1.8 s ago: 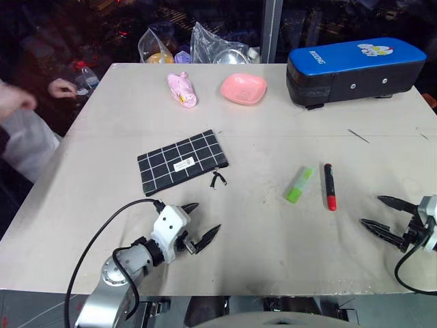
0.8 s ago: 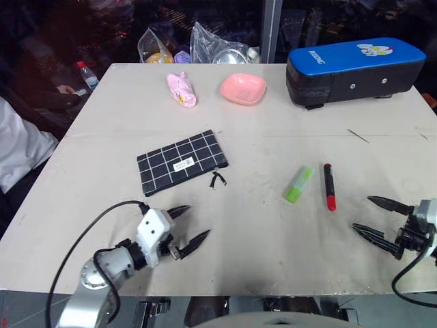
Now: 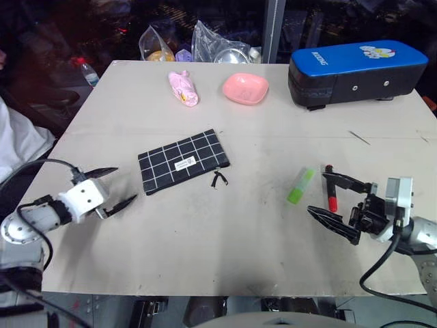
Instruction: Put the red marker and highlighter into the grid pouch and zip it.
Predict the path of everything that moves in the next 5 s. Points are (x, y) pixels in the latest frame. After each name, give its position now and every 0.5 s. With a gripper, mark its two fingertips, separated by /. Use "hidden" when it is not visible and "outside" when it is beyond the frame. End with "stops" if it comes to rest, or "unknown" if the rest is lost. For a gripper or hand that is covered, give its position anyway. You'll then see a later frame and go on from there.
black grid pouch: (182, 162) (201, 155) (209, 147) (233, 136) (260, 139) (268, 147) (265, 145) (263, 142) stops
left gripper: (118, 168)/(137, 195) (179, 161)/(183, 189) (210, 161)/(207, 175) (222, 145)/(222, 150) (234, 144)/(236, 148) (240, 154)/(242, 158) stops
right gripper: (322, 174)/(307, 207) (326, 178)/(310, 210) (329, 178)/(312, 210) (323, 162)/(301, 189) (318, 145)/(292, 161) (313, 143)/(291, 152) (304, 143)/(294, 147) (292, 145)/(286, 149) (297, 142)/(286, 151) (299, 137)/(289, 145) (293, 136)/(288, 141)

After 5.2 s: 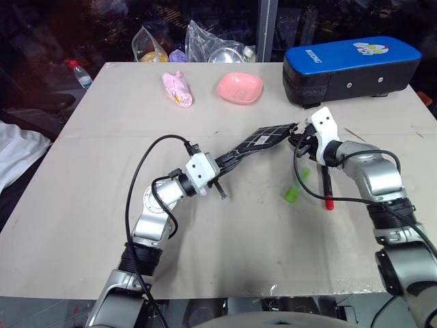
black grid pouch: (261, 140) (262, 143) (261, 145) (254, 136) (246, 128) (243, 130) (247, 123) (245, 131) (245, 135) (246, 140) (252, 147)
left gripper: (238, 151)/(240, 155) (240, 150)/(242, 153) (239, 142)/(241, 146) (228, 130)/(232, 133) (218, 118)/(222, 120) (219, 118)/(223, 120) (223, 126)/(227, 129) (228, 134)/(231, 137) (231, 139)/(234, 142) (227, 133)/(230, 136) (239, 143)/(241, 146)
right gripper: (291, 136)/(288, 139) (283, 141)/(281, 144) (277, 143)/(276, 147) (274, 139)/(272, 142) (271, 134)/(268, 137) (256, 133)/(254, 136) (260, 122)/(258, 126) (259, 121)/(257, 124) (258, 122)/(255, 125) (255, 131)/(253, 134) (251, 145)/(249, 149)

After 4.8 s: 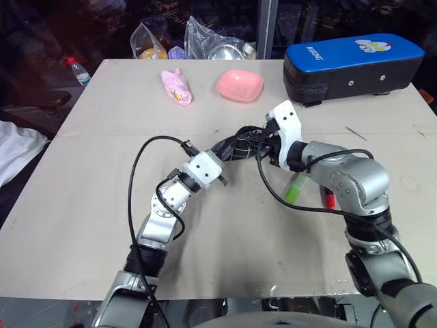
black grid pouch: (248, 142) (258, 154) (257, 158) (265, 140) (265, 139) (263, 145) (258, 140) (259, 141) (264, 144) stops
red and black marker: (327, 187) (327, 187) (327, 187) (330, 187) (330, 187) (330, 187) (330, 187) (330, 187) (330, 187) (332, 187) (328, 163)
left gripper: (234, 137)/(236, 140) (247, 152)/(249, 156) (245, 153)/(247, 156) (244, 146)/(247, 150) (244, 146)/(246, 150) (246, 147)/(248, 151) stops
right gripper: (250, 138)/(249, 141) (252, 156)/(251, 160) (246, 162)/(244, 165) (268, 150)/(261, 178) (290, 130)/(288, 133) (270, 140)/(269, 144) (264, 125)/(259, 156) (264, 124)/(259, 158) (321, 150)/(299, 172) (338, 186)/(323, 195) (339, 164)/(333, 173)

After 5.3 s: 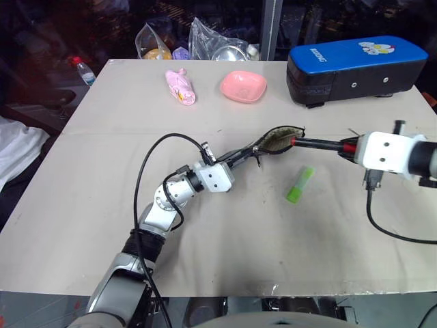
black grid pouch: (266, 145) (270, 145) (272, 144) (274, 142) (274, 143) (268, 143) (268, 142) (272, 141) (275, 139) (278, 141) (281, 142)
red and black marker: (324, 145) (301, 143) (285, 145) (268, 148) (267, 148) (263, 148) (261, 147) hidden hidden hidden hidden
green highlighter: (299, 185) (299, 185) (299, 185) (299, 185) (299, 185) (303, 185) (323, 184) hidden hidden hidden (284, 145)
left gripper: (249, 148)/(251, 152) (251, 147)/(253, 151) (251, 145)/(253, 149) (251, 142)/(253, 146) (250, 142)/(252, 146) (245, 143)/(247, 147) (245, 143)/(247, 147) (253, 142)/(255, 146) (260, 141)/(262, 145) stops
right gripper: (339, 141)/(338, 152) (327, 138)/(324, 155) (324, 141)/(319, 167) (321, 144)/(314, 178) (307, 165)/(313, 195) (300, 169)/(309, 192) (324, 178)/(327, 191) (301, 154)/(303, 167) (277, 144)/(278, 156) (277, 134)/(278, 147) (293, 130)/(288, 140)

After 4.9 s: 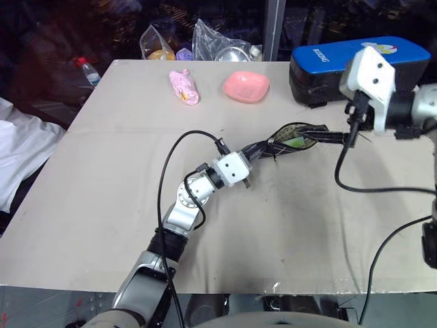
left gripper: (263, 142)/(265, 146) (262, 142)/(264, 146) (263, 140)/(265, 144) (263, 140)/(265, 144) (263, 140)/(265, 144) (263, 141)/(265, 145) (263, 142)/(265, 146) (262, 144)/(264, 148) (265, 148)/(267, 152) stops
right gripper: (298, 128)/(300, 135) (279, 135)/(253, 157) (278, 143)/(258, 156) (273, 143)/(267, 148) (275, 136)/(272, 138) (282, 126)/(279, 128) (298, 122)/(291, 127) (313, 127)/(300, 139) (292, 142)/(280, 151) (279, 152)/(269, 159) (277, 149)/(271, 154)

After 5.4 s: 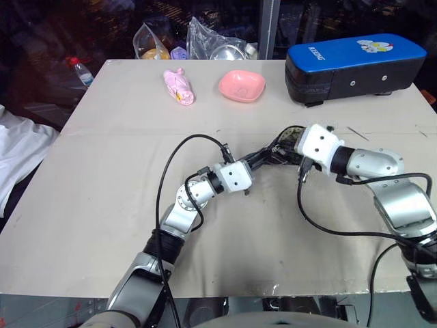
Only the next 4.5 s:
black grid pouch: (282, 148) (281, 149) (280, 150) (277, 153) (277, 152) (278, 149) (284, 143) (287, 143) (281, 163) (277, 174)
left gripper: (267, 150)/(269, 154) (267, 150)/(269, 155) (267, 152)/(269, 156) (266, 155)/(268, 159) (265, 154)/(267, 158) (265, 151)/(267, 155) (265, 144)/(267, 148) (260, 146)/(264, 152) (231, 159)/(244, 176) (206, 177)/(225, 198)
right gripper: (275, 147)/(273, 150) (291, 134)/(288, 143) (295, 136)/(284, 156) (284, 146)/(269, 164) (273, 155)/(271, 159) (280, 146)/(278, 149) (301, 130)/(299, 133) (332, 124)/(327, 129) (352, 147)/(333, 161) (360, 172)/(335, 191)

